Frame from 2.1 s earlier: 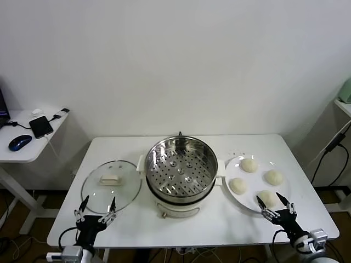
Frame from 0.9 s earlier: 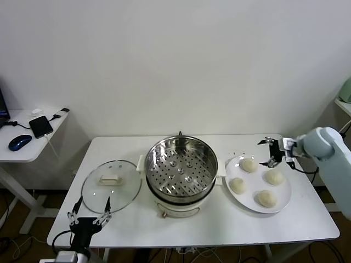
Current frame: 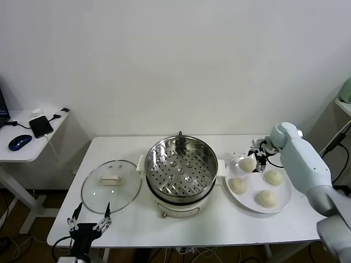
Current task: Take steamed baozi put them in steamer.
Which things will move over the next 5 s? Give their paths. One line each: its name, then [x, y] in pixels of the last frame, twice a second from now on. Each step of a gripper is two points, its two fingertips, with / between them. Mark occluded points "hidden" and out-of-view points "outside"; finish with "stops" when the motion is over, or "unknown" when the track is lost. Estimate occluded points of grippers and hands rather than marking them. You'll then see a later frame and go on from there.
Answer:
white baozi: [248, 165] [247, 165] [248, 165] [232, 147] [216, 129] [201, 130] [185, 144] [178, 152] stops
robot's left gripper: [81, 204]/[108, 203] [82, 204]/[108, 204] [83, 205]/[110, 205] [86, 202]/[112, 203] [83, 195]/[110, 196] [84, 193]/[110, 193] [84, 193]/[110, 193] [85, 193]/[111, 193] [86, 193]/[112, 193] [88, 192]/[113, 191] [91, 189]/[116, 189]
robot's right gripper: [249, 158]/[252, 174] [249, 159]/[252, 176] [249, 161]/[252, 173] [250, 152]/[251, 163] [220, 124]/[224, 134] [184, 127]/[194, 136] [178, 145]/[190, 149] [172, 152]/[184, 156] [172, 153]/[187, 157] [173, 146]/[192, 153] [199, 132]/[214, 147]

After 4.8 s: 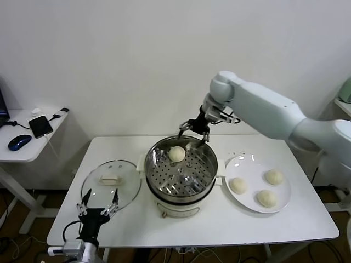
white baozi: [237, 186] [237, 186] [237, 186] [237, 186] [237, 186] [237, 185] [239, 179] [243, 164] [225, 142] [188, 149] [165, 166]
robot's left gripper: [90, 190]/[115, 190] [91, 189]/[116, 189] [93, 189]/[118, 189] [93, 191]/[118, 192] [94, 193]/[118, 193] [94, 193]/[118, 193] [95, 192]/[120, 192] [95, 187]/[120, 188] [92, 181]/[118, 182] stops
robot's right gripper: [184, 138]/[202, 149] [226, 133]/[235, 151] [243, 157]/[249, 175] [238, 171]/[245, 189] [236, 178]/[243, 195] [235, 179]/[241, 196] [238, 181]/[241, 190] [241, 159]/[244, 168] [222, 141]/[224, 151] [185, 148]/[186, 159] [165, 164]/[165, 175]

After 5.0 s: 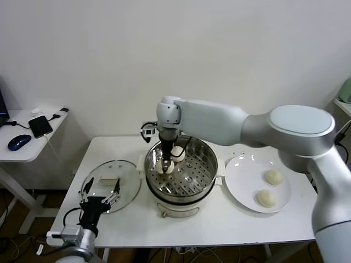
white baozi: [165, 166] [160, 171] stops
white baozi: [267, 198] [267, 198] [267, 198] [267, 198] [267, 198] [267, 198] [267, 198] [266, 196] [266, 194] [261, 176] [226, 147]
robot's left gripper: [92, 179]/[117, 180] [94, 178]/[119, 179] [97, 178]/[122, 179] [101, 182]/[125, 183] [101, 188]/[126, 189] [101, 191]/[125, 191] [102, 192]/[126, 192] [103, 192]/[126, 192] [104, 192]/[127, 192] [104, 189]/[128, 189] [99, 188]/[123, 189]
robot's right gripper: [165, 164]/[165, 175] [160, 164]/[160, 180] [185, 143]/[186, 162] [237, 151]/[242, 171] [257, 173]/[266, 192] [262, 185]/[271, 204] [263, 188]/[271, 207] [263, 190]/[271, 208] [264, 192]/[269, 204] [261, 175]/[266, 186] [225, 136]/[231, 146]

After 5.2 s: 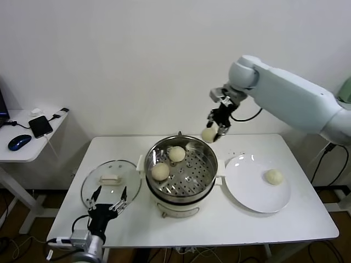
white baozi: [209, 135] [194, 155] [181, 174] [180, 186] stops
robot's left gripper: [100, 188]/[124, 188] [100, 187]/[124, 188] [99, 187]/[123, 187] [99, 187]/[124, 187] [101, 187]/[125, 187] [104, 186]/[128, 187] [106, 187]/[129, 187] [105, 191]/[128, 190] [105, 192]/[128, 192] stops
robot's right gripper: [205, 134]/[212, 144] [180, 154]/[192, 160] [176, 175]/[190, 177] [175, 189]/[189, 190] [172, 187]/[193, 188] [181, 162]/[204, 169] [224, 142]/[236, 160] [256, 147]/[264, 165] [269, 161]/[277, 178] [273, 168]/[279, 185] [272, 170]/[278, 186]

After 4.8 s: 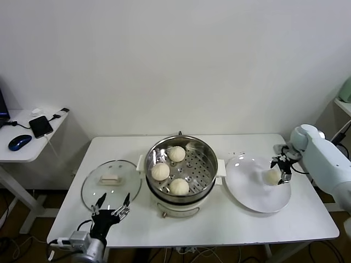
white baozi: [274, 177] [272, 176] [272, 172] [272, 168] [240, 142] [208, 145] [197, 161] [199, 167] stops
robot's left gripper: [105, 195]/[128, 194] [106, 195]/[129, 195] [107, 195]/[129, 194] [107, 192]/[130, 191] [103, 187]/[127, 187] [99, 185]/[123, 185] [98, 183]/[122, 183] [100, 183]/[123, 183] [101, 184]/[125, 184] [100, 184]/[124, 183] [97, 176]/[121, 174]
robot's right gripper: [272, 169]/[279, 186] [271, 169]/[277, 186] [272, 172]/[276, 183] [271, 166]/[273, 173] [240, 138]/[242, 146] [206, 143]/[207, 151] [196, 158]/[197, 166] [198, 162]/[200, 173] [200, 156]/[202, 173] [197, 138]/[195, 157] [205, 109]/[192, 124]

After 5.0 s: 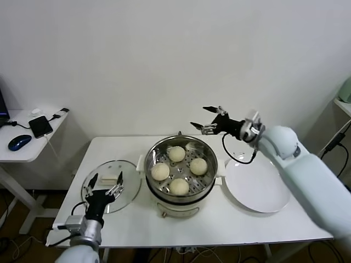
glass lid with white handle: [111, 186] [111, 186] [111, 186] [111, 186] [111, 186] [111, 186] [110, 186] [108, 186] [104, 185] [98, 178] [104, 169]
robot's left gripper: [97, 176]/[121, 174] [88, 169]/[112, 172] [91, 165]/[104, 177] [99, 169]/[105, 182] [103, 170]/[106, 182] [103, 165]/[107, 178] [105, 161]/[108, 174] [102, 166]/[104, 172] [98, 169]/[98, 170] [82, 159]/[83, 161] [83, 150]/[84, 151]
robot's right gripper: [205, 109]/[192, 124] [245, 121]/[226, 124] [266, 148]/[247, 146] [269, 156]/[250, 153] [271, 159]/[252, 156] [272, 161]/[253, 158] [272, 164]/[253, 161] [272, 166]/[253, 162] [272, 167]/[253, 163] [273, 168]/[254, 164] [275, 170]/[255, 167]

